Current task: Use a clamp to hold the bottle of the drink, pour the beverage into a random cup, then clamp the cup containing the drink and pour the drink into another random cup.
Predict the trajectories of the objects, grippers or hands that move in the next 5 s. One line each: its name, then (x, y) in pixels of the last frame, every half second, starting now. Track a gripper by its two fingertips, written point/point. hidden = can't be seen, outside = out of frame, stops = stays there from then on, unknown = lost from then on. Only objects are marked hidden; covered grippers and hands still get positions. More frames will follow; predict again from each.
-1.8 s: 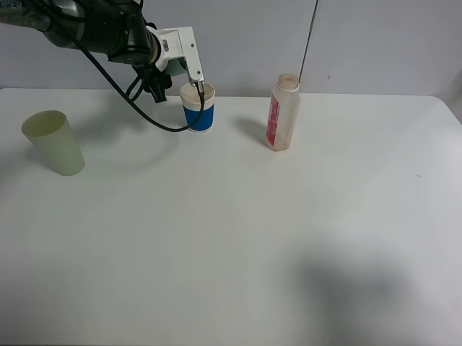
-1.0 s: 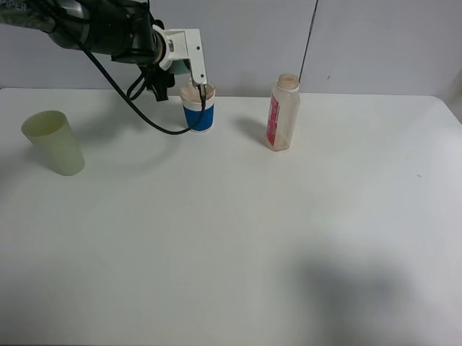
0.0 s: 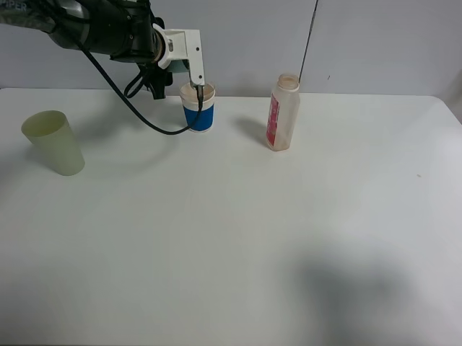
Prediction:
black robot gripper: (172, 76)/(166, 38) (170, 76)/(165, 38) (168, 76)/(166, 38) (168, 76)/(167, 38) (166, 76)/(167, 37) (165, 76)/(168, 36) (164, 75)/(169, 36) (163, 74)/(170, 35) (165, 73)/(171, 34) (163, 70)/(173, 31) (164, 68)/(176, 29)

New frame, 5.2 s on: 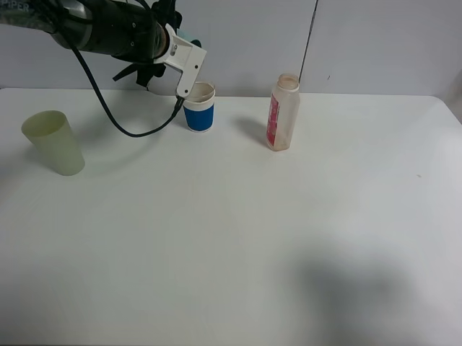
teal cup: (173, 49) (173, 51) (169, 54) (160, 48) (156, 37) (160, 32) (161, 36) (148, 46) (133, 67) (121, 91) (114, 105)
pale green cup: (54, 143) (54, 143) (54, 143) (54, 143) (54, 143) (54, 143) (54, 143) (54, 143) (54, 143) (52, 144) (44, 149)
black robot gripper: (165, 66)/(178, 28) (165, 68)/(176, 30) (164, 73)/(168, 34) (158, 68)/(152, 32) (164, 58)/(144, 30) (171, 52)/(145, 29) (176, 52)/(146, 33) (166, 58)/(132, 44) (151, 78)/(116, 67) (140, 102)/(103, 93) (135, 114)/(97, 106)

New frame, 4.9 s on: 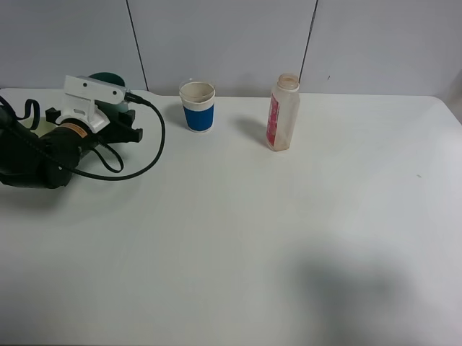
teal cup: (113, 103) (120, 110) (132, 114) (141, 122) (142, 121) (146, 125) (149, 128) stops
black robot gripper: (134, 112)/(95, 105) (141, 119)/(103, 110) (154, 124)/(115, 114) (163, 132)/(124, 122) (165, 130)/(126, 122) (169, 134)/(129, 125) (172, 137)/(133, 128) (174, 138)/(134, 129) (175, 135)/(132, 131) (177, 128)/(126, 130) (179, 118)/(123, 123)

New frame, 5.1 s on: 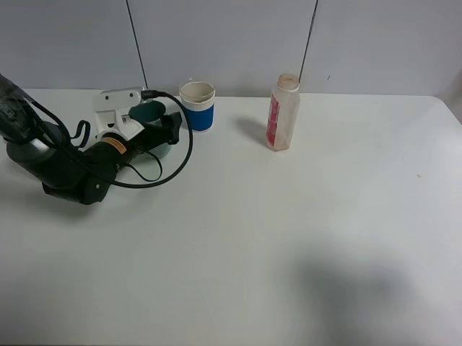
black robot gripper: (179, 115)/(123, 122) (181, 99)/(121, 106) (179, 70)/(112, 72) (166, 35)/(83, 35) (142, 9)/(47, 8) (117, 2)/(21, 0) (55, 3)/(0, 0) outside outside outside outside

